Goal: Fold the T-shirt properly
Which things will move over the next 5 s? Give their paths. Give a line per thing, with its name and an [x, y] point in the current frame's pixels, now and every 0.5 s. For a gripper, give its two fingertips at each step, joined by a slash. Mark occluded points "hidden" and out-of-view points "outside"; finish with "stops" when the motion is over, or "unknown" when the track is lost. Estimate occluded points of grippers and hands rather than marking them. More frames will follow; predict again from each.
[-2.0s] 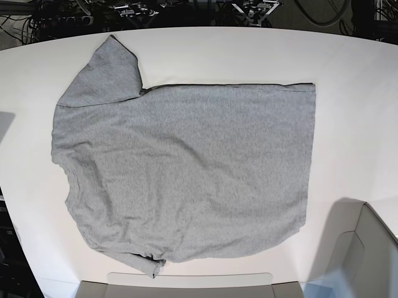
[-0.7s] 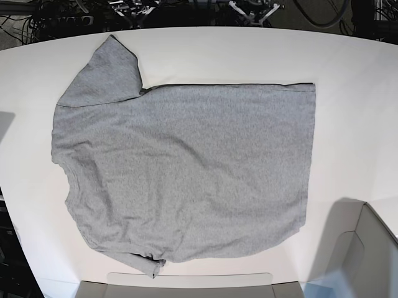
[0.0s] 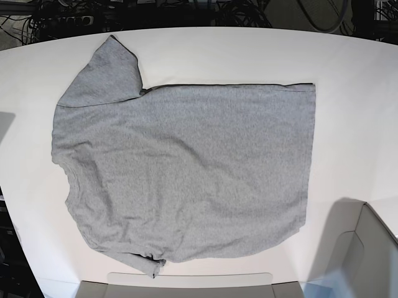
robot's left gripper: outside outside [279, 4]/[279, 4] [283, 11]/[278, 11] [283, 11]/[277, 11] [283, 12]/[277, 11] [298, 25]/[291, 25] [292, 63]/[281, 66] [313, 75]/[306, 81] [308, 83]/[301, 89] [300, 88]/[296, 91]
robot's right gripper: outside outside [102, 16]/[99, 16] [91, 37]/[81, 35] [95, 59]/[87, 56] [94, 58]/[87, 53] [106, 67]/[100, 62] [108, 65]/[101, 60] [108, 65]/[101, 60] stops

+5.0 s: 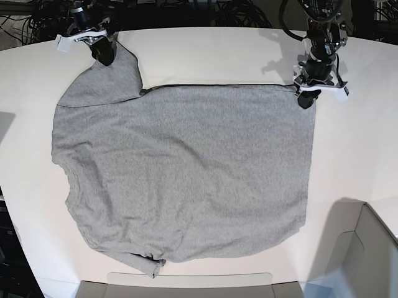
grey T-shirt: [179, 161] [180, 160] [187, 149] [190, 147] [194, 145] [197, 145] [197, 150] [199, 160] [200, 170] [200, 173] [199, 176]
robot's left gripper: [300, 88]/[296, 91] [302, 84]/[301, 85] [314, 70]/[313, 71] [316, 62]/[315, 62] [328, 72]/[327, 72] [325, 75]/[325, 75] [323, 91]/[322, 92] [327, 113]/[326, 114] [333, 130]/[332, 131] [332, 136]/[332, 137] [327, 151]/[327, 152]
robot's right gripper: [106, 62]/[103, 60] [102, 57]/[101, 57] [116, 49]/[115, 49] [113, 52]/[113, 52] [113, 57]/[112, 57] [104, 66]/[103, 66] [90, 94]/[90, 93] [89, 116]/[88, 116] [93, 140]/[92, 140] [87, 151]/[86, 151] [86, 171]/[85, 171]

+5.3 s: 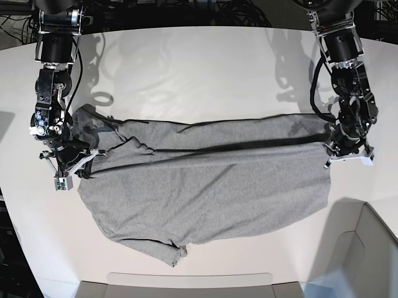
grey T-shirt: [199, 178] [199, 178] [199, 178] [199, 179] [198, 179] [196, 175] [197, 167] [199, 158] [201, 146] [203, 131] [205, 116]
robot's left gripper: [329, 154]/[329, 155] [328, 155]/[327, 156] [338, 157]/[332, 164] [307, 142]/[307, 143] [306, 129]/[306, 129] [309, 123]/[309, 123] [312, 110]/[311, 110] [313, 97]/[313, 97] [318, 75]/[318, 75] [320, 58]/[320, 58] [327, 48]/[327, 48]
robot's right gripper: [85, 176]/[84, 176] [88, 178]/[86, 178] [91, 193]/[79, 192] [102, 158]/[93, 158] [94, 144]/[94, 144] [89, 134]/[89, 134] [92, 125]/[92, 125] [92, 113]/[92, 113] [94, 99]/[94, 99] [101, 74]/[101, 74] [92, 73]/[92, 73]

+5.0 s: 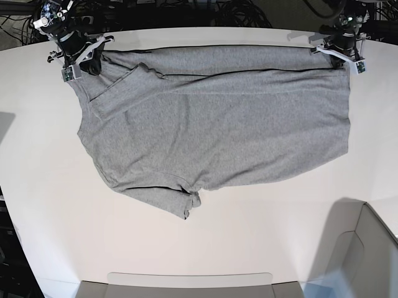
robot's left gripper: [327, 48]/[327, 48] [322, 48]/[321, 48] [327, 60]/[327, 60] [336, 77]/[335, 77] [325, 93]/[324, 93] [313, 92]/[313, 92] [307, 89]/[307, 89] [308, 94]/[308, 95] [302, 98]/[301, 98] [301, 93]/[301, 93] [301, 93]/[301, 94]
robot's right gripper: [92, 73]/[92, 73] [92, 74]/[92, 74] [83, 86]/[82, 86] [77, 107]/[77, 107] [92, 135]/[91, 135] [83, 171]/[82, 171] [94, 150]/[93, 150] [81, 122]/[80, 122] [88, 182]/[76, 186] [121, 197]/[111, 202] [135, 182]/[126, 186]

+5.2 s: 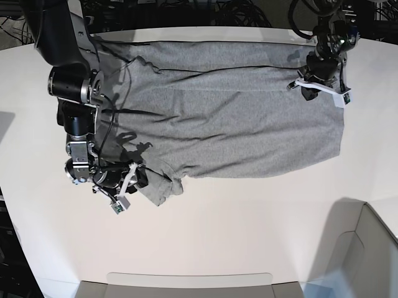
robot's left gripper: [301, 94]/[300, 94] [303, 120]/[302, 120] [324, 164]/[314, 167] [325, 159]/[315, 160] [328, 157]/[318, 156] [320, 157]/[310, 155] [307, 145]/[304, 144] [312, 145]/[312, 145] [314, 143]/[314, 143] [319, 138]/[319, 138] [304, 109]/[303, 109]
robot's right gripper: [142, 181]/[134, 186] [137, 181]/[136, 182] [135, 180]/[134, 180] [135, 179]/[134, 179] stops

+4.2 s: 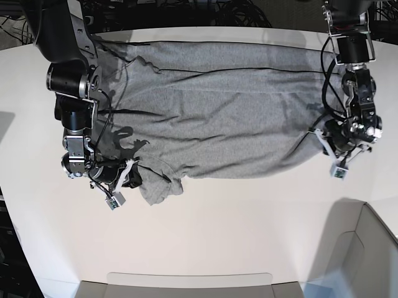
grey T-shirt: [206, 111] [202, 109] [198, 107] [198, 107] [198, 107] [198, 107] [198, 107] [203, 108] [207, 109] stops
robot's left gripper: [324, 145]/[324, 145] [321, 143]/[320, 143] [299, 97]/[298, 96] [299, 120]/[287, 112] [330, 123]/[317, 121] [339, 121]/[327, 120] [330, 112]/[318, 109] [324, 115]/[323, 114] [344, 122]/[343, 121] [350, 122]/[336, 119] [333, 118]/[319, 112]

